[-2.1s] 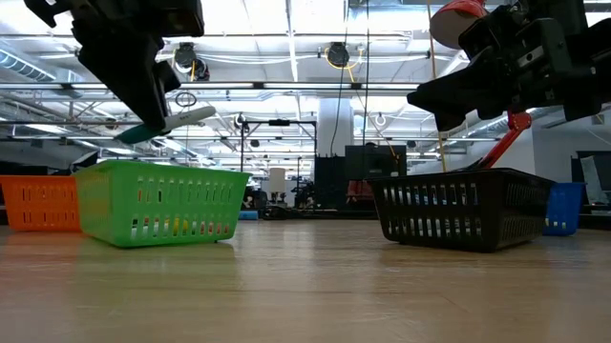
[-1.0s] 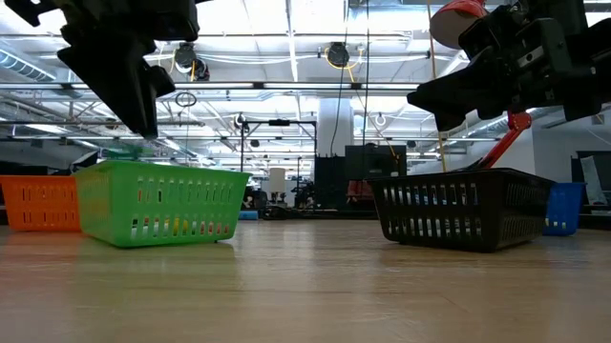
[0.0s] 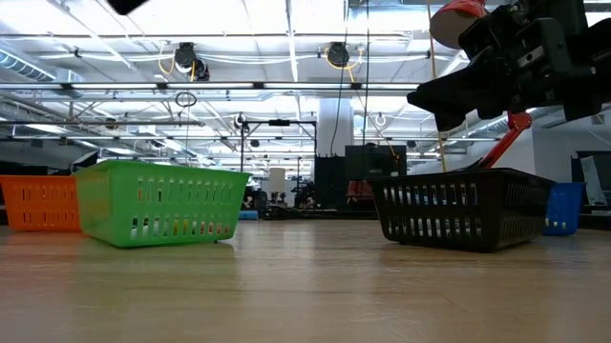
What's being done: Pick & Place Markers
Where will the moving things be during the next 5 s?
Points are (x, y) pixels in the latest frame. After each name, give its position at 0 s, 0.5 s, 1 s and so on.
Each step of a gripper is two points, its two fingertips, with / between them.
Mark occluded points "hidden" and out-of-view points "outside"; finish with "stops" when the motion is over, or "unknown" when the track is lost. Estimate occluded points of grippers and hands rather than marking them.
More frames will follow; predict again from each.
white marker with green cap: hidden hidden hidden hidden hidden hidden (92, 40) (139, 131) (223, 40) (170, 155) hidden
robot's left gripper: outside outside outside outside outside outside (87, 50)/(90, 49) (135, 137)/(137, 136) (222, 50)/(220, 48) (157, 163)/(153, 162) (159, 174)/(150, 172)

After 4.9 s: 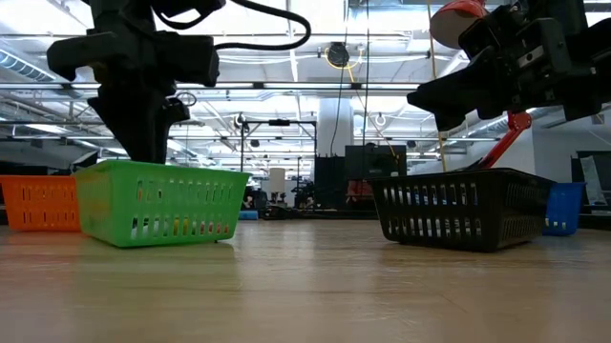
robot's left gripper: (159, 174)/(151, 172) (164, 173)/(157, 170) (227, 115)/(234, 112) (238, 174)/(248, 172) (231, 207)/(237, 210) (235, 204)/(240, 207) (235, 225)/(238, 226) (235, 201)/(235, 202) (233, 209)/(237, 210) (226, 215)/(228, 216) (235, 207)/(237, 209)

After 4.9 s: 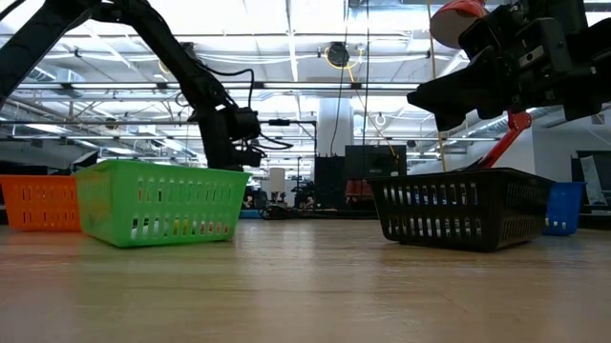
pink highlighter: hidden (252, 220) (286, 220) (286, 220) (273, 219) (260, 218) (259, 218) (262, 218) (238, 148) (150, 149) hidden
robot's left gripper: (233, 211)/(234, 212) (231, 197)/(229, 195) (274, 183)/(266, 190) (338, 192)/(338, 194) (289, 172)/(289, 172) (270, 180)/(277, 183) (246, 212)/(253, 216) (243, 236)/(246, 239) (246, 151)/(248, 152) (131, 147)/(136, 148) (97, 176)/(109, 176)

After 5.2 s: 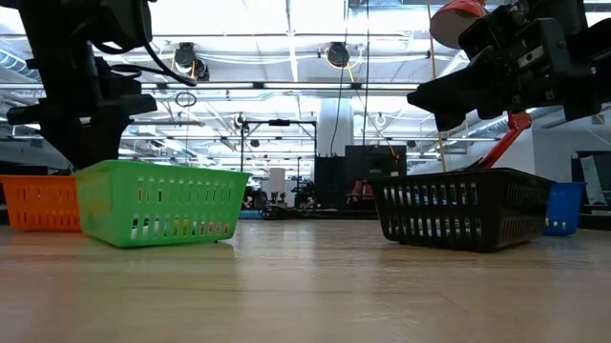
blue highlighter: (240, 214) (240, 214) (240, 214) (240, 214) (240, 214) (238, 195) (222, 116) (146, 126) (111, 161) hidden hidden
robot's left gripper: (92, 176)/(110, 176) (180, 107)/(194, 106) (225, 160)/(233, 160) (231, 199)/(238, 199) (232, 221)/(237, 222) (232, 200)/(234, 200) (234, 107)/(236, 106) (145, 136)/(149, 133) (114, 167)/(123, 161) (115, 165)/(134, 154) (148, 130)/(161, 125)

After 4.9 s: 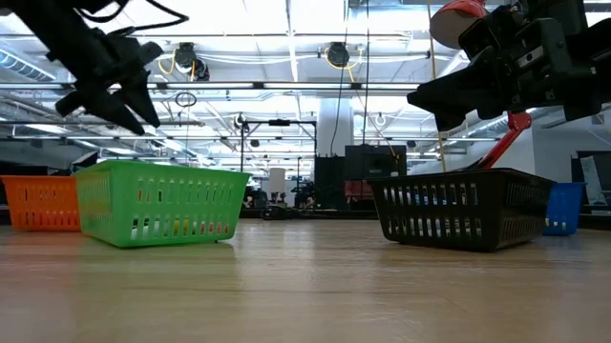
robot's left gripper: (147, 132)/(160, 125) (127, 161)/(142, 159) (131, 195)/(145, 195) (125, 210)/(138, 211) (122, 224)/(135, 226) (123, 224)/(136, 226) (123, 224)/(136, 226) (123, 224)/(136, 226) (125, 225)/(130, 226) (138, 170)/(142, 169) (108, 154)/(114, 152)

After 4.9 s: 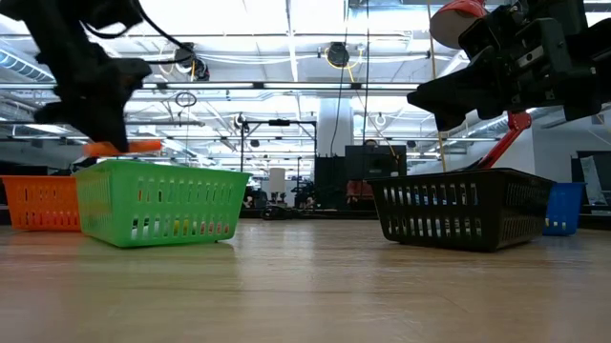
robot's left gripper: (123, 153)/(128, 151) (80, 158)/(91, 153) (96, 157)/(113, 150) (149, 153)/(166, 147) (166, 185)/(181, 184) (162, 206)/(176, 208) (159, 218)/(173, 222) (170, 215)/(183, 220) (173, 215)/(186, 219) (171, 220)/(181, 222) (171, 204)/(175, 205)

